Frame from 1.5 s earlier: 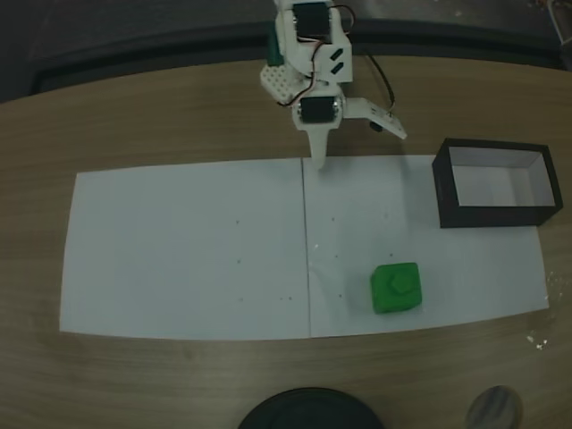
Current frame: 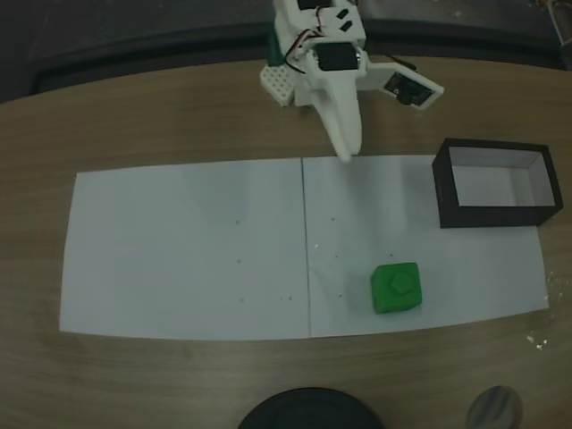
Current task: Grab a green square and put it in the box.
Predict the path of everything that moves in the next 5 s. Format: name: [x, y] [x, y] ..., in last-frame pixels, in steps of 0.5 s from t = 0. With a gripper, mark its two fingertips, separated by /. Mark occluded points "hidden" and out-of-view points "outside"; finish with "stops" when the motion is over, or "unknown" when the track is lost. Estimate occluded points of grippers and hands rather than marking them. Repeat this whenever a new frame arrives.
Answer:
green block: [396, 288] [396, 288] [396, 288] [392, 284] [432, 272] [494, 180] [505, 140] [500, 158] [478, 182] [474, 187] [474, 187]
white robot gripper: [346, 161]/[355, 153] [378, 203]/[405, 227] [393, 264]/[421, 309] [391, 272]/[408, 307] [423, 247]/[447, 283] [479, 160]/[514, 184] [494, 128]/[526, 140] [497, 138]/[531, 148] [495, 136]/[539, 148] [429, 78]/[444, 78] [331, 46]/[332, 43]

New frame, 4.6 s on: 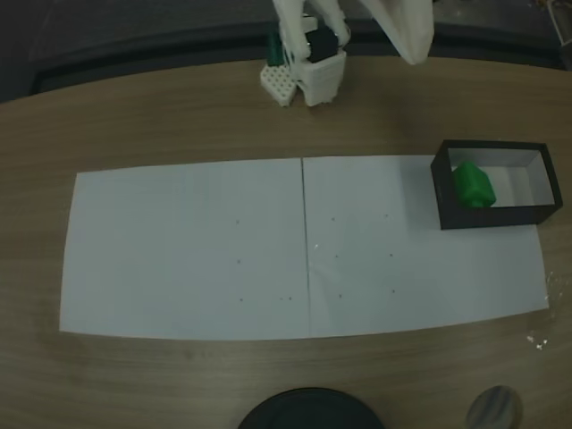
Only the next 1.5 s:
white robot gripper: [412, 63]/[420, 61] [310, 42]/[310, 38] [306, 115]/[306, 114] [303, 173]/[303, 175]

